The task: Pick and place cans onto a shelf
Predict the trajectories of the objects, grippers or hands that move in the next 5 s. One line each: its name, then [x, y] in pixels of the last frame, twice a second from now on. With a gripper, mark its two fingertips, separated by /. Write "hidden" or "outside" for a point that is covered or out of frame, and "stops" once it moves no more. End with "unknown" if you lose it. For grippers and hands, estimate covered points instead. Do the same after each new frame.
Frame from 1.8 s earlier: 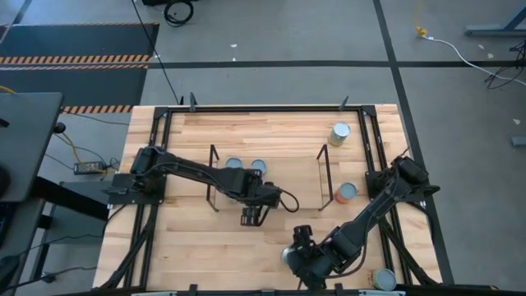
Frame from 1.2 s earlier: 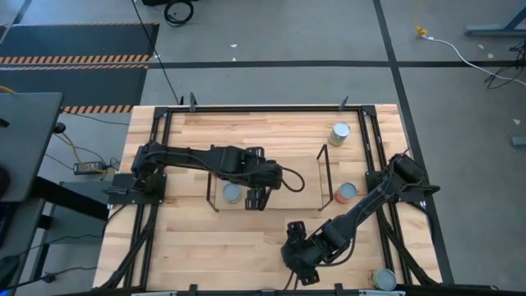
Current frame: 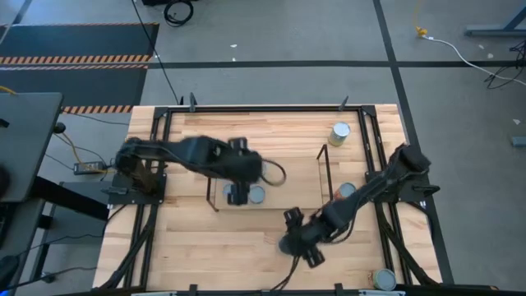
tall can with pale yellow label: [289, 243] [288, 201] [286, 186] [284, 188] stops
robot's left gripper: [251, 164]/[252, 183] [233, 135]/[236, 154] [230, 136]/[235, 154] [230, 135]/[236, 153] [225, 132]/[231, 149] [243, 98]/[249, 115] [235, 61]/[244, 72] [232, 57]/[240, 63] [230, 66]/[236, 75] [230, 74]/[233, 85] [226, 70]/[230, 80]
robot's right gripper: [295, 252]/[287, 235] [294, 189]/[283, 175] [293, 195]/[280, 184] [291, 195]/[278, 183] [300, 191]/[285, 176] [305, 143]/[305, 122] [324, 103]/[336, 89] [342, 95]/[360, 87] [339, 105]/[357, 101] [329, 117]/[346, 113] [327, 120]/[342, 114]

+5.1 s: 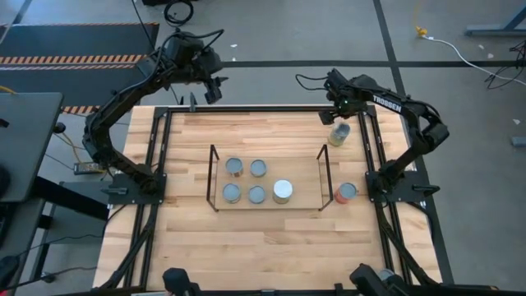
tall can with green label: [339, 134] [339, 134] [340, 129] [320, 138] [299, 147] [286, 156] [283, 164] stops
robot's left gripper: [224, 68]/[228, 79] [226, 68]/[230, 78] [219, 67]/[224, 78] [224, 71]/[227, 80] [219, 63]/[225, 72] [211, 72]/[215, 84] [210, 81]/[213, 94] [209, 84]/[212, 96] [211, 89]/[213, 101] [214, 79]/[217, 91] [226, 67]/[229, 80]
robot's right gripper: [328, 122]/[345, 116] [330, 134]/[347, 129] [333, 131]/[346, 124] [299, 111]/[313, 105] [288, 143]/[302, 134] [278, 164]/[292, 156] [274, 166]/[291, 158] [270, 165]/[288, 158] [280, 143]/[299, 136] [328, 130]/[350, 131] [349, 147]/[364, 155]

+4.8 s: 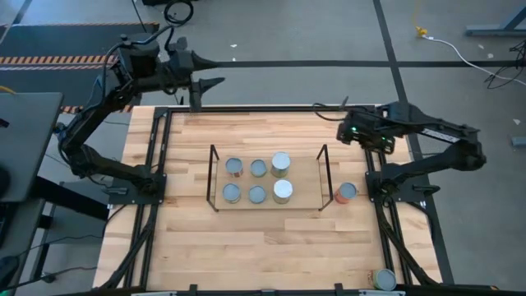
can with orange-red label: [345, 193] [345, 193] [345, 193] [347, 189] hidden hidden hidden [295, 99] [298, 116] [301, 133] [303, 146]
robot's left gripper: [220, 66]/[224, 79] [231, 71]/[234, 84] [232, 72]/[234, 85] [231, 74]/[234, 86] [231, 73]/[234, 86] [228, 70]/[233, 81] [228, 73]/[233, 80] [201, 54]/[208, 61] [194, 66]/[200, 71] [196, 70]/[202, 76] [200, 52]/[204, 60]
robot's right gripper: [344, 142]/[362, 147] [346, 168]/[359, 178] [341, 180]/[350, 190] [341, 180]/[345, 184] [348, 160]/[348, 160] [333, 108]/[333, 108] [313, 72]/[313, 72] [298, 100]/[298, 100] [291, 116]/[291, 116] [303, 135]/[303, 135] [307, 164]/[307, 164]

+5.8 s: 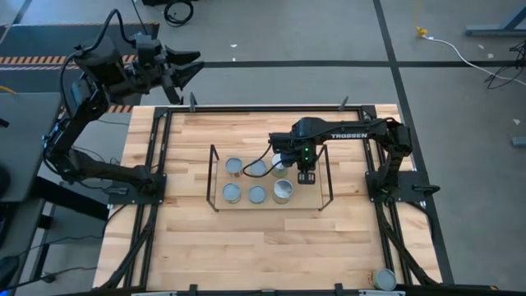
robot's left gripper: [200, 55]/[204, 64] [205, 66]/[207, 76] [201, 67]/[202, 77] [204, 80]/[204, 92] [209, 122]/[209, 132] [189, 143]/[190, 152] [193, 140]/[194, 150] [203, 131]/[203, 141] [206, 127]/[206, 137] stops
robot's right gripper: [306, 170]/[306, 170] [306, 172]/[306, 171] [305, 174]/[306, 170] [303, 168]/[304, 161] [320, 189]/[320, 181] [344, 225]/[344, 213] [362, 244]/[361, 228] [378, 264]/[375, 248] [380, 282]/[377, 267] [390, 282]/[387, 271] [386, 272]/[385, 271]

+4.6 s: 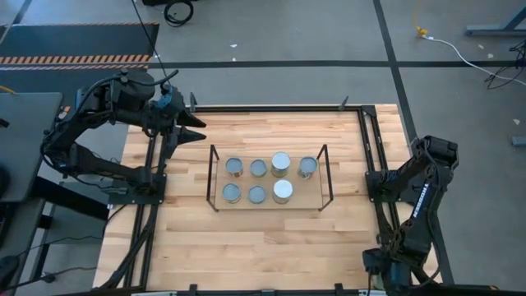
wide can with tan label: [382, 280] [385, 278] hidden hidden hidden [307, 191] stops
robot's left gripper: [206, 127]/[206, 137] [206, 127]/[206, 137] [206, 127]/[206, 137] [206, 127]/[206, 137] [208, 124]/[208, 135] [212, 117]/[211, 128] [211, 123]/[209, 135] [198, 111]/[199, 123] [201, 116]/[201, 122] [230, 96]/[231, 97] [236, 97]/[236, 99]
robot's right gripper: [389, 281]/[387, 271] [382, 270]/[382, 269] [322, 236]/[322, 236] [307, 192]/[307, 191] [309, 188]/[309, 188] [308, 184]/[308, 183] [309, 186]/[309, 182] [307, 183]/[307, 177] [300, 160]/[300, 159] [317, 152]/[317, 150] [313, 146]/[312, 144]

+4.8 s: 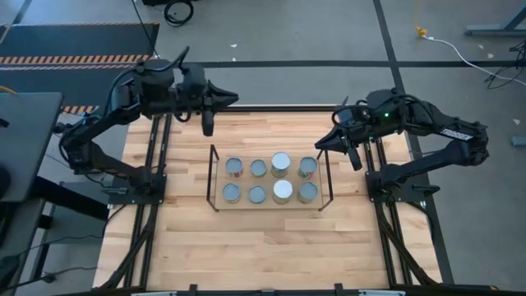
robot's left gripper: [237, 97]/[238, 99] [235, 98]/[236, 101] [236, 96]/[237, 98] [237, 95]/[237, 97] [228, 114]/[228, 116] [189, 136]/[189, 138] [178, 150]/[177, 152] [177, 155]/[176, 157] [179, 158]/[179, 160] [173, 137]/[173, 139] [189, 145]/[188, 147]
robot's right gripper: [316, 148]/[316, 146] [308, 145]/[308, 143] [319, 146]/[318, 144] [347, 142]/[345, 139] [348, 139]/[347, 137] [350, 145]/[349, 143] [381, 146]/[379, 144] [368, 144]/[368, 142] [344, 156]/[344, 155] stops

